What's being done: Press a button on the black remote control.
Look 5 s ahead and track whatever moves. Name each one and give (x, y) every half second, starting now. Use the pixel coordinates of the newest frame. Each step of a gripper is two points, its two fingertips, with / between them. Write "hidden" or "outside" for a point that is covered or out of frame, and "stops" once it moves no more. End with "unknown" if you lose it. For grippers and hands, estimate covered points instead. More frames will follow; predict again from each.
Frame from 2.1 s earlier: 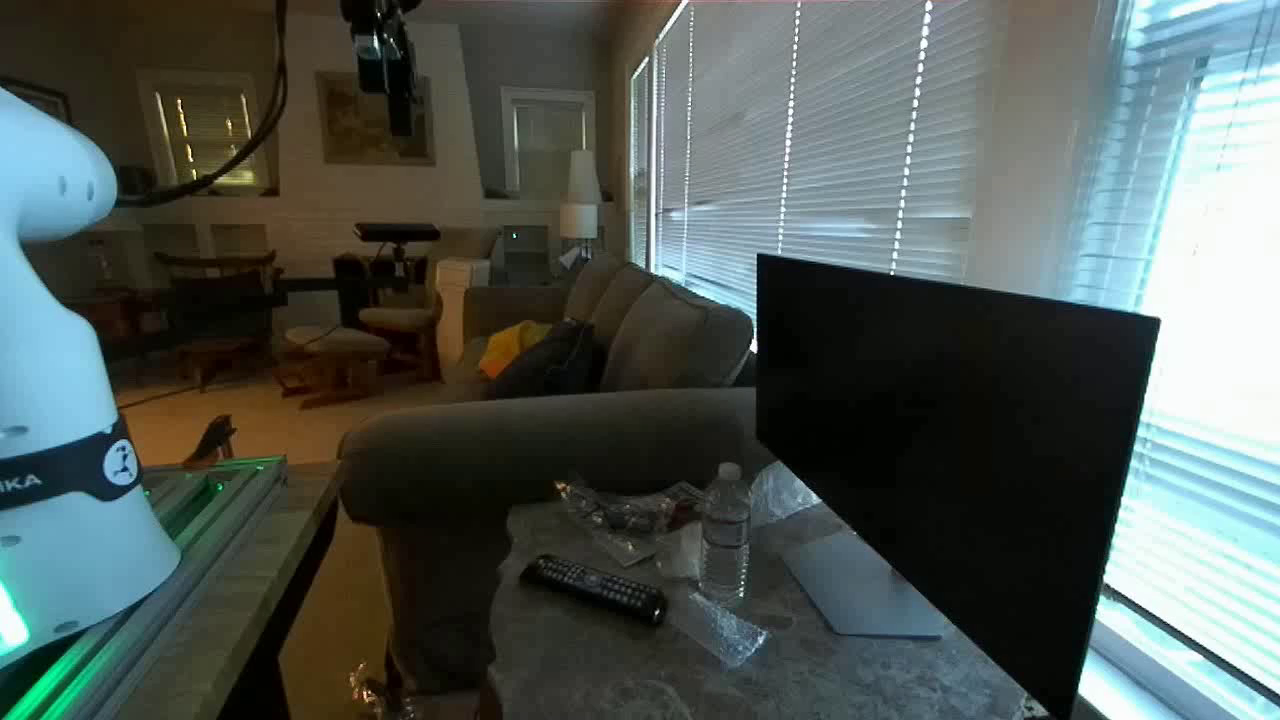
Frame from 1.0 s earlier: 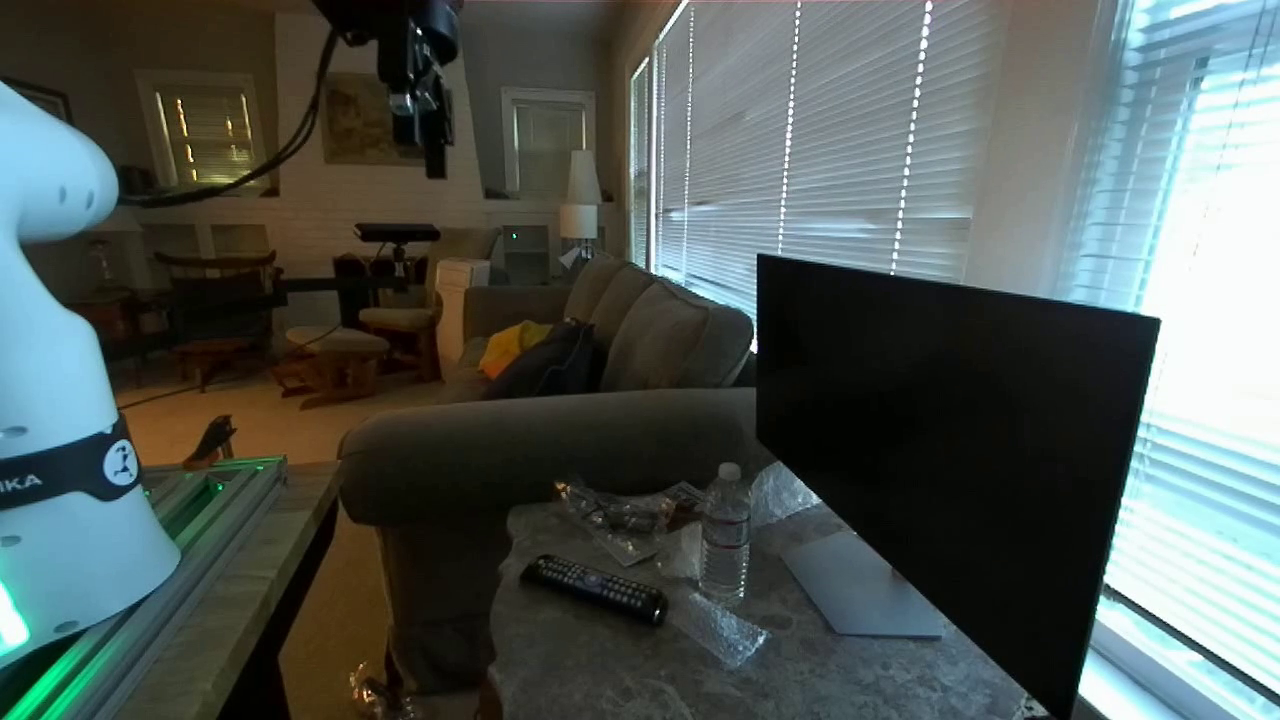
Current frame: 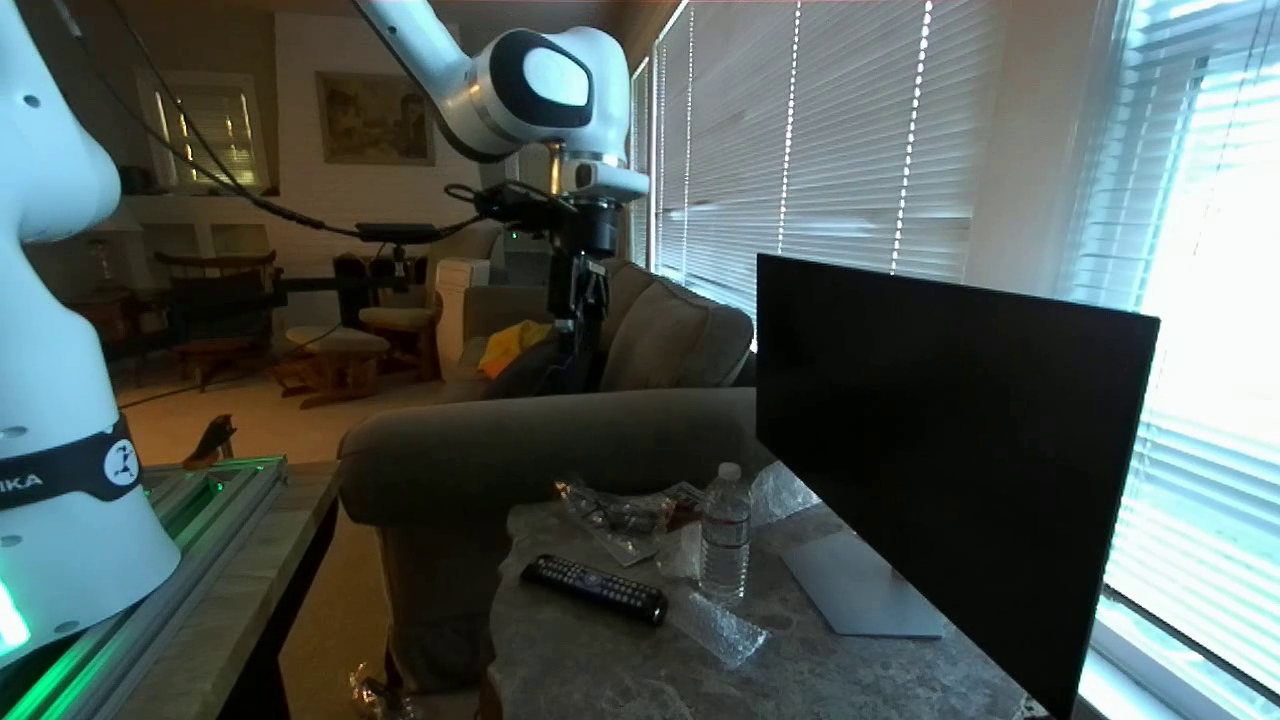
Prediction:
gripper: (571, 353)/(595, 351) (610, 419)/(635, 406) (613, 419)/(638, 407) (621, 458)/(644, 439) (646, 496)/(670, 471) (667, 527)/(691, 500) (665, 559)/(691, 532) (656, 563)/(682, 537) (657, 567)/(681, 544) (656, 575)/(666, 565) (657, 572)/(657, 571)

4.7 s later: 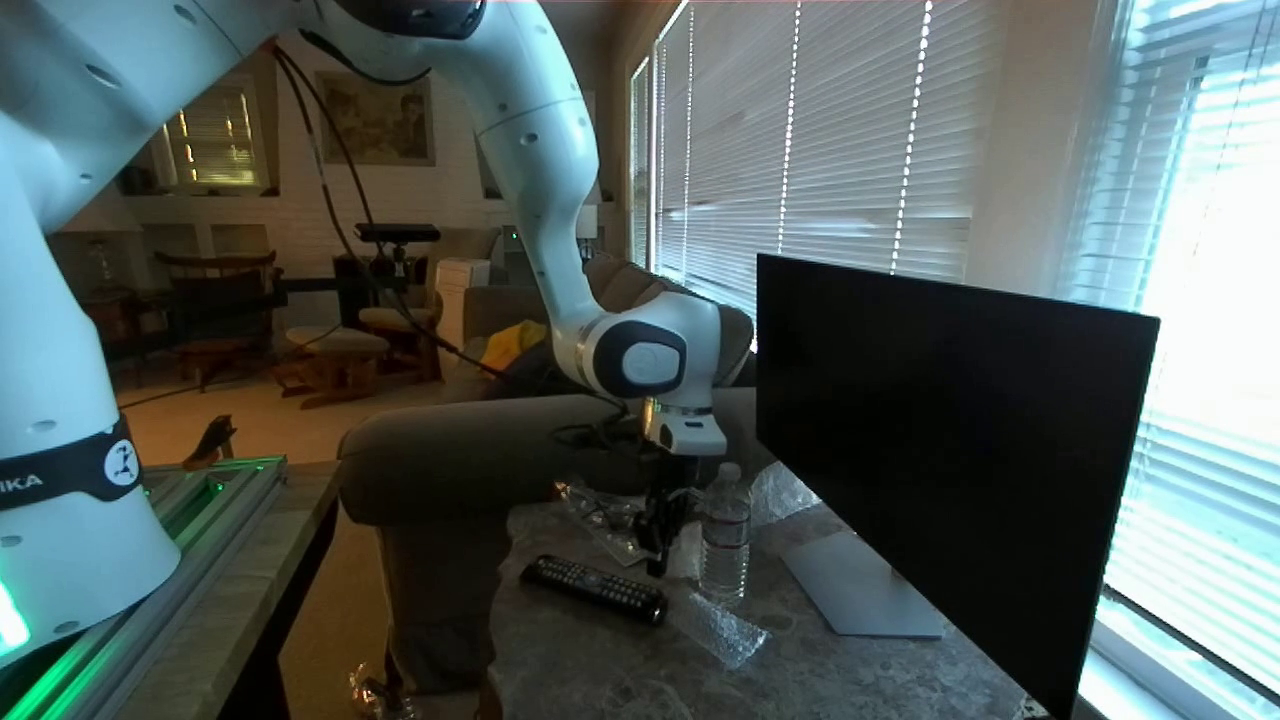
gripper: (656, 573)/(659, 570) (661, 572)/(662, 572) (661, 585)/(661, 584) (659, 591)/(659, 591) (661, 592)/(661, 592) (662, 594)/(662, 594) (663, 605)/(663, 604) (663, 608)/(663, 608) (663, 610)/(663, 610) (645, 616)/(645, 616) (628, 601)/(628, 601)

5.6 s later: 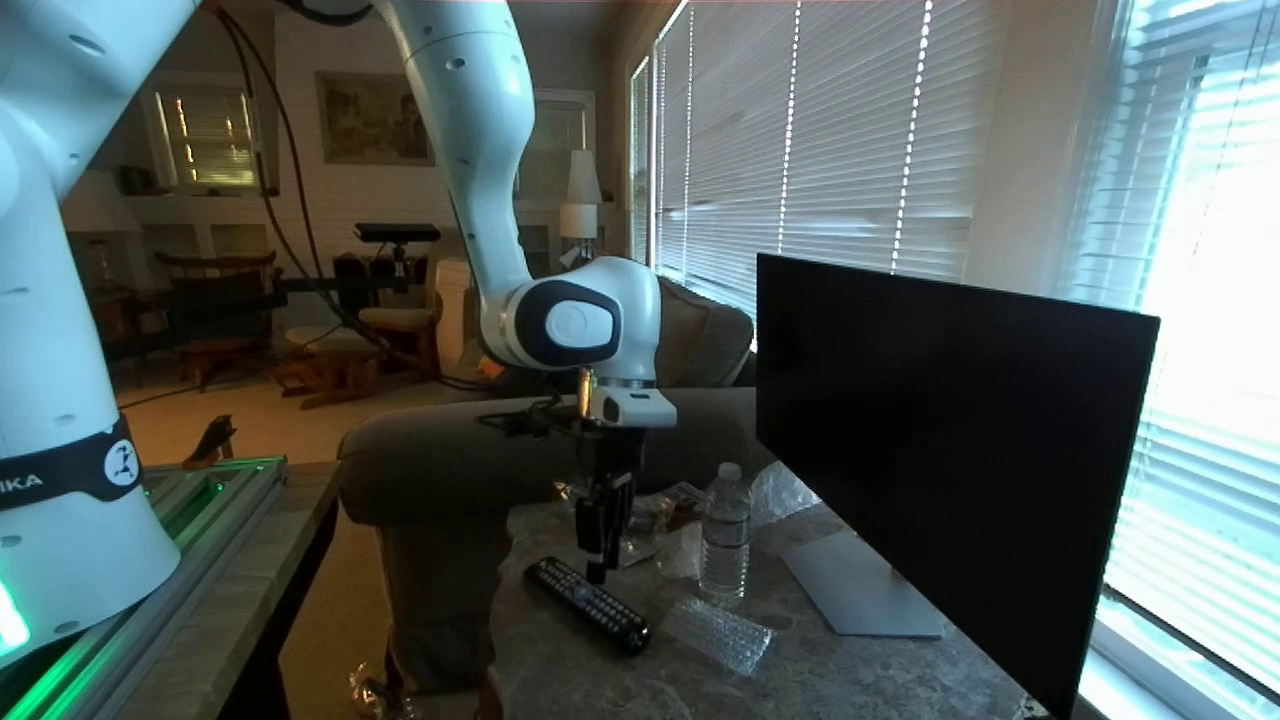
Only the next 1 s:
gripper: (600, 580)/(611, 568) (576, 542)/(600, 516) (570, 534)/(596, 507)

